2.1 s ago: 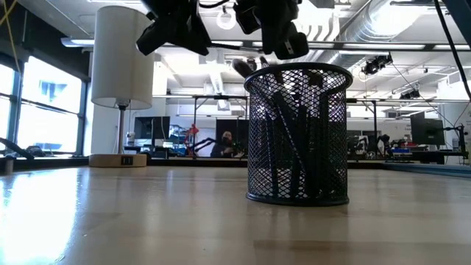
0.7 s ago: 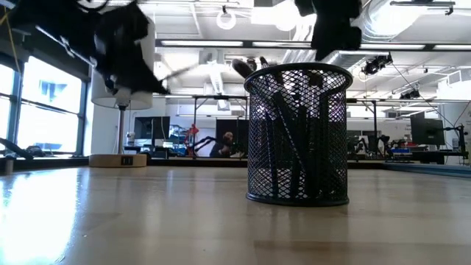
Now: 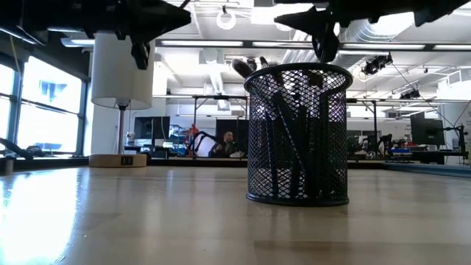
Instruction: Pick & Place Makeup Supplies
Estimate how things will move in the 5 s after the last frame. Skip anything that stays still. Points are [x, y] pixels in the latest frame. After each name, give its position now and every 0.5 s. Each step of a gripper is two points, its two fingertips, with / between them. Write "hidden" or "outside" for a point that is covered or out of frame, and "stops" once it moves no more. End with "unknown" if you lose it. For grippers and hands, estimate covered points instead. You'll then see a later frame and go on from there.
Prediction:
thin black makeup brush: [185, 4] hidden hidden hidden [221, 14] [221, 18] [220, 15] [218, 7] [300, 28] [307, 85] [312, 124]
robot's left gripper: [192, 18]/[192, 17] [227, 3]/[227, 2] outside [228, 12]/[228, 4] [228, 12]/outside [240, 22]/[242, 11] [243, 12]/[243, 11] outside outside [319, 17]/[326, 8] outside
robot's right gripper: [274, 0]/[273, 17] outside outside outside outside outside outside/[221, 0] outside outside outside outside

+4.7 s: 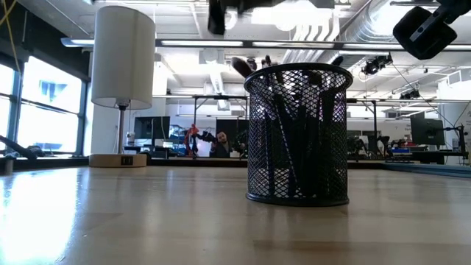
robot's left gripper: outside [253, 33]/[253, 32] [189, 62]/[189, 62] [162, 60]/[162, 60] [161, 61]/[160, 61] [161, 58]/[161, 58] [161, 57]/[161, 57] [162, 56]/[162, 56] [165, 51]/[165, 51] [178, 34]/[178, 34] [188, 39]/[187, 36]
robot's right gripper: outside outside [369, 73]/[369, 73] outside outside outside outside outside outside [428, 123]/[428, 123] [353, 104]/[353, 104]

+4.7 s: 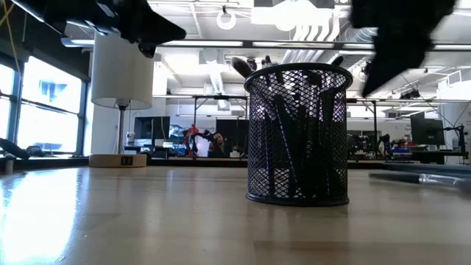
large fan makeup brush: [428, 180] [428, 180] [428, 181] [428, 181] [438, 169] [406, 109] [341, 86] [275, 63] [221, 46] [213, 54] [204, 63]
robot's left gripper: [186, 34]/[186, 34] [186, 45]/[185, 41] [184, 57]/[184, 54] [184, 64]/[185, 62] [185, 63]/[185, 61] [188, 55]/[187, 57] [202, 44]/[200, 50] [213, 45]/[211, 53] [222, 60]/[218, 68] [221, 63]/[220, 66] [207, 92]/[207, 93]
robot's right gripper: [366, 100]/[366, 100] [388, 115]/[388, 115] [461, 129]/[461, 129] [447, 169]/[455, 166] outside [374, 105]/[376, 106] [259, 57]/[261, 59] [235, 45]/[237, 47] [222, 45]/[224, 48] [220, 50]/[224, 54] [260, 63]/[271, 71]

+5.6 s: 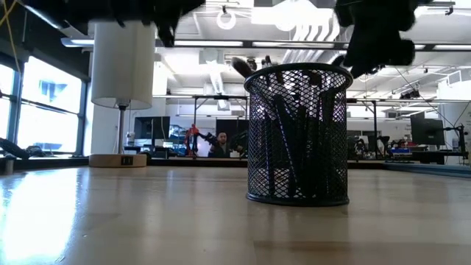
thin black makeup brush: [312, 124] [312, 124] [312, 124] [311, 123] [309, 123] [301, 123] stops
large fan makeup brush: hidden hidden [316, 18] [323, 50] [328, 83] [324, 85] [319, 95] [315, 106] [311, 116] stops
robot's left gripper: [207, 5]/[206, 2] outside outside [357, 34]/[360, 28] [353, 45]/[362, 27] [348, 54]/[369, 12] outside outside [238, 56]/[250, 34] [206, 55]/[208, 51] [158, 48]/[158, 48]
robot's right gripper: [346, 69]/[351, 78] [350, 52]/[346, 61] [392, 26]/[389, 30] outside [432, 11]/[431, 12] [433, 12]/[432, 13] [431, 12]/[431, 13] [406, 24]/[406, 24] [370, 41]/[369, 42] [352, 49]/[352, 49] [338, 48]/[338, 48]

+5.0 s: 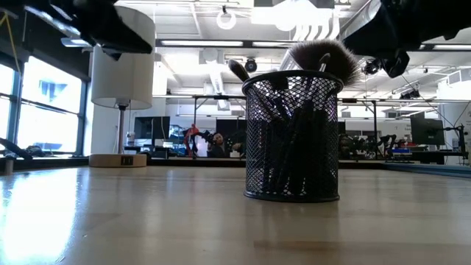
robot's left gripper: [154, 50]/[154, 50] [140, 76]/[139, 75] [117, 77]/[117, 76] stops
robot's right gripper: [337, 48]/[337, 49] [328, 52]/[329, 52] [329, 52]/[329, 52] [329, 55]/[329, 55] [344, 96]/[344, 96] [343, 100]/[342, 100] [353, 98]/[353, 98] [368, 69]/[368, 69] [376, 65]/[376, 65] [380, 72]/[380, 72] [376, 75]/[376, 75]

